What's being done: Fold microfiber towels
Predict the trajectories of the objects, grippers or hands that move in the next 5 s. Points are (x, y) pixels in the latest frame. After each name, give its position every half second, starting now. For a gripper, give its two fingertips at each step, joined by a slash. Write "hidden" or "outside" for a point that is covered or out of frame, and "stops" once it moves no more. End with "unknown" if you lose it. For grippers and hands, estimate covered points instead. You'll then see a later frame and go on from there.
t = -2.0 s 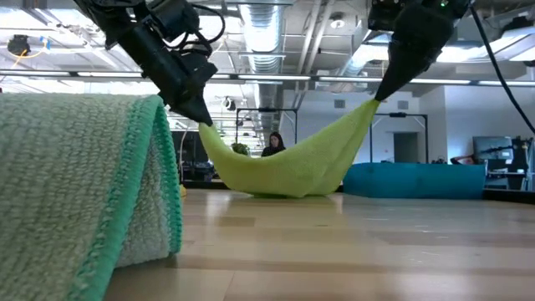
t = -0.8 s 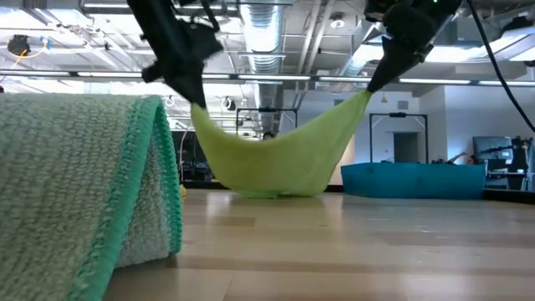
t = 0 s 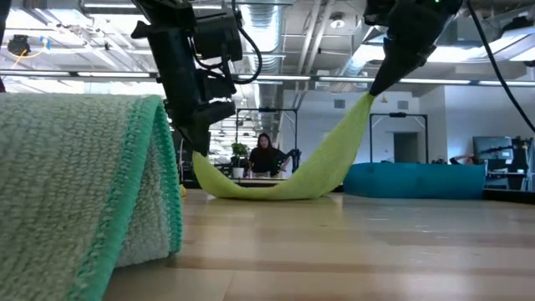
lime green microfiber towel: (306, 171) (318, 171) (318, 171) (307, 163) (301, 150) (310, 128) (313, 104) (317, 99) (317, 92) (317, 89) (318, 87)
robot's left gripper: (203, 157)/(203, 157) (196, 167)/(196, 167) (195, 167)/(196, 168) (202, 152)/(206, 154) (250, 98)/(252, 99) (294, 99)/(295, 100) (288, 127)/(292, 130) (285, 170)/(290, 175) (300, 176)/(307, 179) (296, 170)/(303, 174) (304, 165)/(312, 168)
robot's right gripper: (373, 94)/(373, 94) (386, 96)/(386, 96) (384, 96)/(384, 96) (357, 80)/(357, 80) (323, 33)/(323, 33) (317, 22)/(317, 22) outside outside stops

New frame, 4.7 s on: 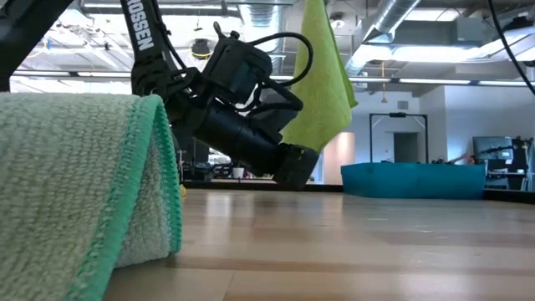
lime green microfiber towel: (318, 89) (318, 85) (317, 80) (317, 80) (333, 121) (299, 133) (258, 142) (237, 151) (228, 155) (227, 122) (229, 131)
robot's left gripper: (300, 172)/(307, 176) (301, 161)/(309, 164) (288, 154)/(296, 157) (288, 150)/(288, 150) (286, 129)/(286, 129) (269, 78)/(269, 78) (238, 67)/(238, 67) (220, 80)/(220, 80) (224, 78)/(224, 78) (230, 38)/(230, 38) (231, 43)/(231, 43)
robot's right gripper: outside outside outside outside (337, 12)/(337, 13) (346, 57)/(347, 57) (325, 96)/(325, 96) (319, 103)/(319, 103) (312, 99)/(312, 99) (276, 59)/(275, 59) (229, 50)/(230, 46)

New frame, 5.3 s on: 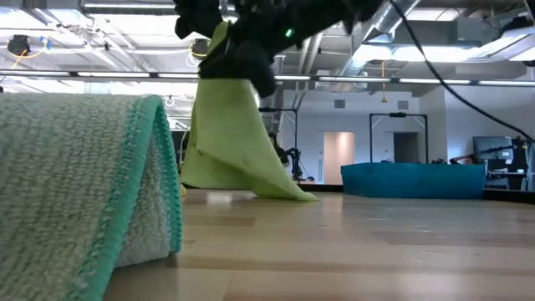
lime green microfiber towel: (230, 136) (230, 140) (230, 142) (224, 145) (219, 149) (216, 150) (218, 149) (219, 148) (220, 145) stops
robot's left gripper: (231, 45)/(231, 45) (215, 58)/(215, 58) (198, 62)/(198, 62) (195, 63)/(195, 63) (197, 72)/(197, 72) (206, 68)/(206, 68) (210, 64)/(210, 64) (210, 60)/(210, 60) (213, 58)/(213, 58) stops
robot's right gripper: (200, 76)/(201, 68) (228, 101)/(230, 91) (245, 104)/(248, 95) (241, 101)/(245, 93) (200, 63)/(207, 60) (208, 63)/(218, 62) (210, 59)/(220, 59) (218, 73)/(229, 73) (232, 96)/(242, 94) (246, 126)/(254, 123) (244, 146)/(251, 143)

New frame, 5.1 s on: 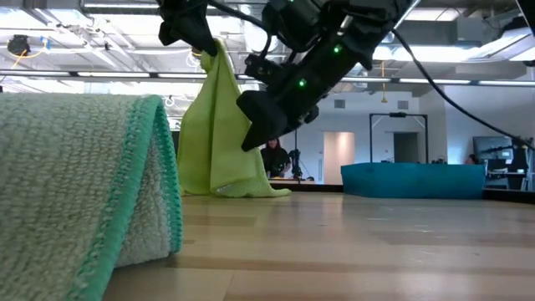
lime green microfiber towel: (220, 143) (220, 143) (232, 136) (254, 125) (265, 124) (271, 131) (274, 138) (268, 156) (263, 171) (263, 177) (265, 184)
robot's left gripper: (216, 56)/(216, 56) (215, 56)/(215, 56) (208, 63)/(208, 63) (216, 61)/(216, 61) (224, 60)/(224, 60) (217, 58)/(217, 58) (192, 74)/(192, 74) (152, 108)/(152, 108) (162, 142)/(162, 142) (187, 141)/(187, 141) (185, 159)/(187, 159)
robot's right gripper: (244, 149)/(251, 146) (247, 161)/(252, 159) (284, 111)/(284, 111) (327, 63)/(327, 63) (334, 63)/(334, 63) (357, 78)/(357, 78) (381, 88)/(381, 88) (365, 132)/(365, 132) (340, 166)/(340, 166) (341, 169)/(341, 168) (345, 174)/(344, 171)

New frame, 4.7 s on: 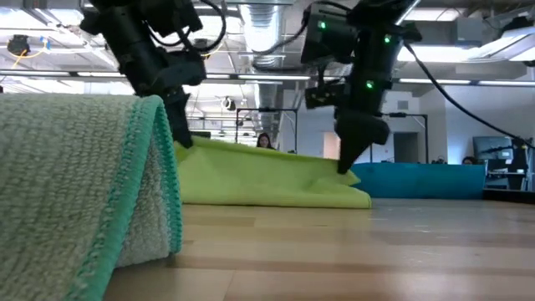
lime green microfiber towel: (263, 180) (266, 187) (269, 195) (269, 196) (269, 196) (269, 196) (272, 196) (274, 190) (294, 185) (305, 184) (322, 184)
robot's left gripper: (187, 150)/(187, 150) (179, 165)/(183, 166) (189, 148)/(187, 149) (170, 166)/(163, 171) (163, 194)/(156, 203) (158, 199)/(155, 202) (193, 176)/(193, 176) (245, 156)/(245, 156) (277, 137)/(277, 137) (292, 123)/(292, 123) (334, 136)/(334, 136)
robot's right gripper: (344, 173)/(344, 172) (340, 173)/(340, 168) (328, 148)/(330, 142) (321, 130)/(323, 126) (322, 130)/(324, 126) (324, 131)/(324, 129) (336, 173)/(336, 171) (341, 206)/(340, 201) (338, 200)/(338, 196) (334, 124)/(335, 125) (353, 82)/(352, 87)

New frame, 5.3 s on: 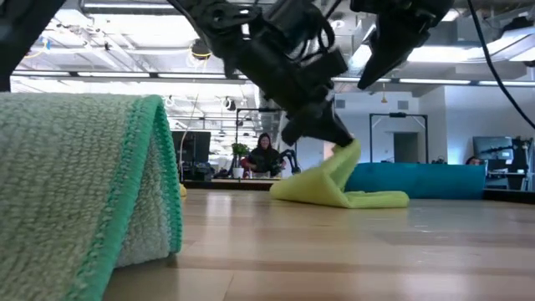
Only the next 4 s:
robot's left gripper: (354, 145)/(354, 145) (354, 146)/(354, 149) (349, 143)/(350, 151) (300, 143)/(298, 148) (272, 116)/(269, 118) (269, 114)/(266, 117) stops
robot's right gripper: (364, 82)/(361, 88) (367, 86)/(364, 91) (367, 86)/(365, 91) (374, 97)/(370, 99) (390, 157)/(377, 153) (387, 195)/(373, 187) (394, 212)/(372, 197) (381, 171)/(362, 161) (389, 210)/(369, 196)

